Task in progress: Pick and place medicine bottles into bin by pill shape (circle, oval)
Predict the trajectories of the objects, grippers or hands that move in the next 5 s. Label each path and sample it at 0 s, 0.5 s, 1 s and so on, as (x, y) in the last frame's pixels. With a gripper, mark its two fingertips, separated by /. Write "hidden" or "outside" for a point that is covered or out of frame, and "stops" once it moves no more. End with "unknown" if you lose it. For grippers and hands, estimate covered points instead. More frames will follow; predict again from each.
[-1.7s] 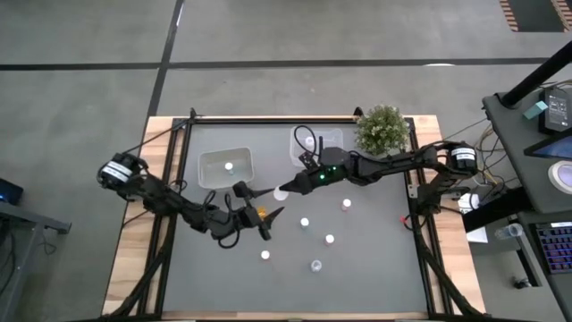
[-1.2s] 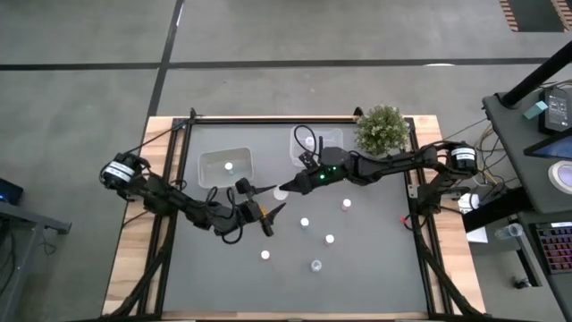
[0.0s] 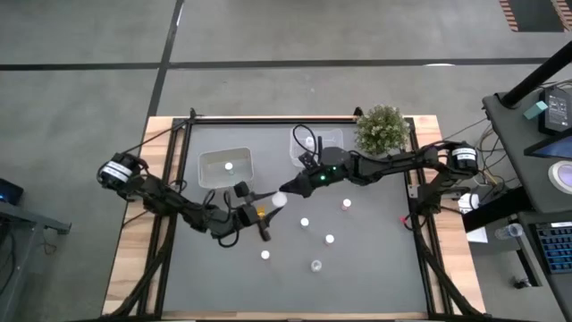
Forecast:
white bottle cap: (280, 199) (271, 205) (262, 212) stops
robot's left gripper: (276, 194)/(282, 206) (261, 207)/(265, 219) (259, 209)/(263, 220) stops

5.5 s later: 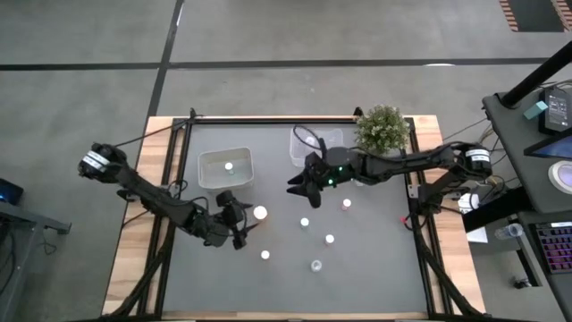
robot's left gripper: (252, 207)/(257, 224) (249, 199)/(252, 216) (240, 182)/(245, 194) (240, 181)/(244, 192) (240, 182)/(245, 193) (240, 182)/(245, 193) (241, 182)/(245, 193) (241, 182)/(245, 193) (241, 182)/(245, 193) (241, 182)/(245, 193) (246, 199)/(248, 210)
robot's right gripper: (287, 191)/(288, 184) (265, 203)/(265, 201) (248, 211)/(248, 211) (249, 213)/(249, 213) (250, 213)/(250, 213) (250, 212)/(250, 212) (253, 209)/(253, 209) (257, 211)/(257, 211) (258, 214)/(258, 214) (257, 213)/(257, 213) (262, 209)/(262, 209)

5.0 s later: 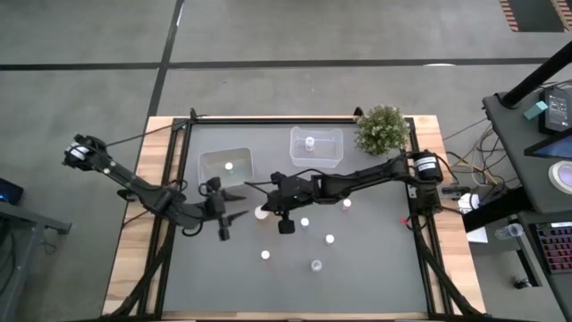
robot's left gripper: (246, 199)/(248, 210) (262, 211)/(262, 211) (268, 208)/(268, 208) (268, 207)/(268, 207) (264, 209)/(264, 209) (249, 217)/(249, 217) (249, 216)/(249, 216) (248, 216)/(248, 216) (250, 216)/(250, 216) (263, 218)/(263, 218) (265, 216)/(265, 216)
robot's right gripper: (262, 209)/(262, 209) (268, 210)/(268, 210) (279, 201)/(279, 201) (281, 200)/(281, 200) (276, 202)/(276, 202) (256, 210)/(256, 210) (254, 212)/(254, 212) (254, 215)/(254, 215) (254, 211)/(254, 211) (265, 201)/(265, 201) (263, 206)/(263, 206)

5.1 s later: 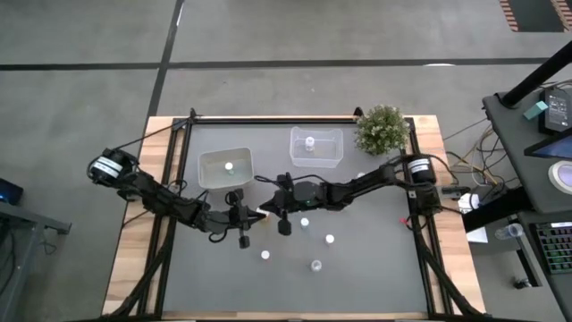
robot's left gripper: (265, 216)/(265, 216) (264, 215)/(264, 215) (262, 216)/(262, 216) (263, 216)/(263, 216) (263, 215)/(263, 215) (263, 211)/(263, 211) (262, 211)/(262, 211) (262, 211)/(262, 211) (262, 211)/(262, 211) (263, 207)/(263, 207) (264, 204)/(264, 204)
robot's right gripper: (259, 207)/(259, 207) (257, 209)/(257, 209) (260, 209)/(260, 209) (261, 209)/(261, 209) (259, 205)/(259, 205) (262, 204)/(262, 204) (263, 205)/(263, 205) (263, 208)/(263, 208) (261, 203)/(261, 203) (274, 199)/(274, 199) (303, 197)/(303, 197)

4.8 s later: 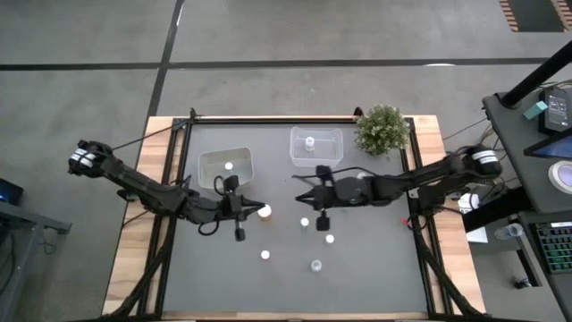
robot's left gripper: (265, 205)/(265, 205) (260, 198)/(260, 198) (248, 188)/(248, 188) stops
robot's right gripper: (295, 199)/(295, 199) (301, 199)/(301, 197) (284, 214)/(286, 202) (267, 221)/(269, 204) (264, 219)/(265, 206) (264, 218)/(265, 207) (270, 206)/(272, 195) (299, 160)/(305, 152) (317, 146)/(325, 140) stops

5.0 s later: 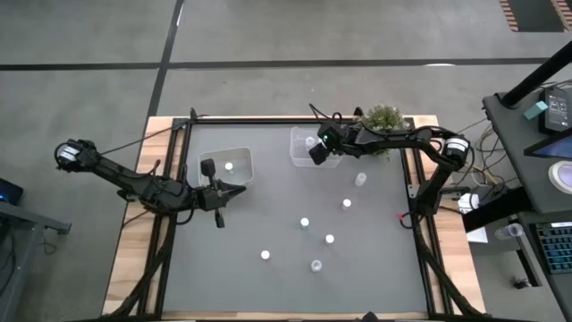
small blue bottle with white cap: (305, 224) (305, 224) (305, 224) (305, 224) (305, 224) hidden (305, 224) (305, 224) hidden (323, 211) (315, 218)
robot's left gripper: (246, 187)/(246, 187) (246, 187)/(246, 187) (254, 190)/(254, 190) (282, 201)/(282, 201) (298, 221)/(298, 221) (304, 220)/(304, 227) (306, 215)/(307, 226) (307, 220)/(307, 229) (309, 216)/(309, 222) (322, 207)/(321, 215) (312, 213)/(310, 221)
robot's right gripper: (319, 146)/(329, 140) (312, 146)/(323, 137) (320, 175)/(326, 162) (333, 185)/(335, 170) (344, 187)/(344, 171) stops

